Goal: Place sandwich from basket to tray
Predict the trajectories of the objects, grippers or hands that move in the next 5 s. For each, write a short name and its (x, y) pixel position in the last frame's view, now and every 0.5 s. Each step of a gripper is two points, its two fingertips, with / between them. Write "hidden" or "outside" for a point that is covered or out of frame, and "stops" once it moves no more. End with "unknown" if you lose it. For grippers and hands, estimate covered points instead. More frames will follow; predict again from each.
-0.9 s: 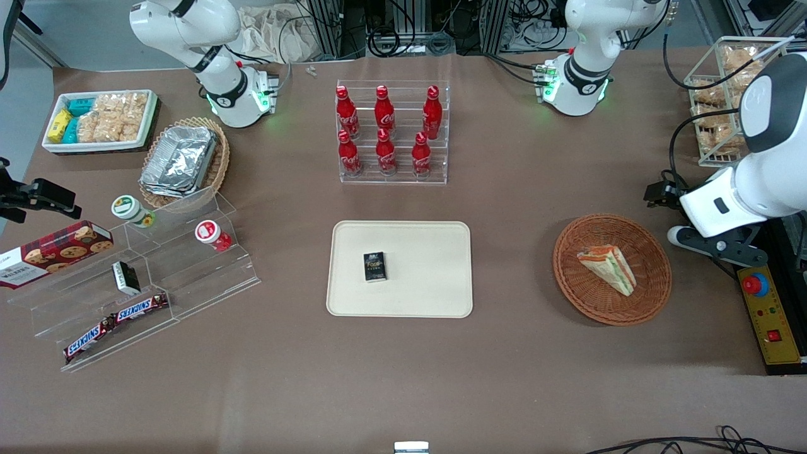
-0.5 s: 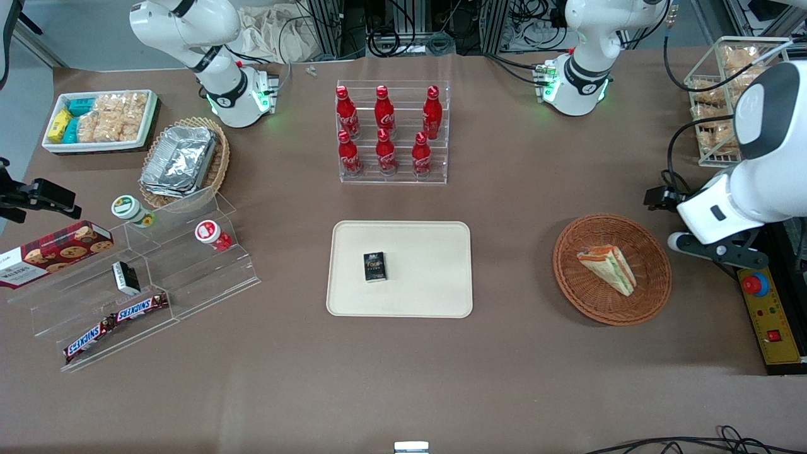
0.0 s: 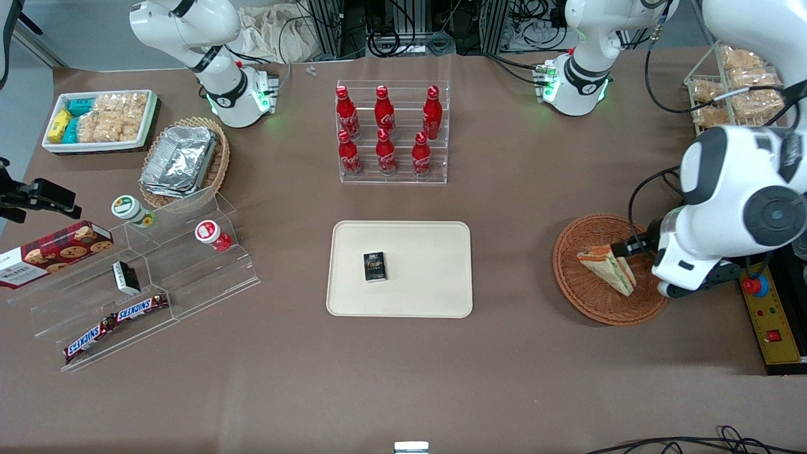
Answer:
triangular sandwich: (608, 267) (608, 267) (608, 267) (608, 267) (604, 267) (595, 266) (588, 265) hidden hidden hidden (456, 277)
right gripper: (634, 252)/(642, 270) (623, 259)/(632, 275) (620, 259)/(623, 275) (618, 260)/(614, 275) (613, 260)/(604, 274) (603, 259)/(592, 270) (582, 259)/(572, 268) (501, 268)/(508, 273) (447, 275)/(464, 277) (448, 277)/(466, 278) (459, 269)/(479, 273)

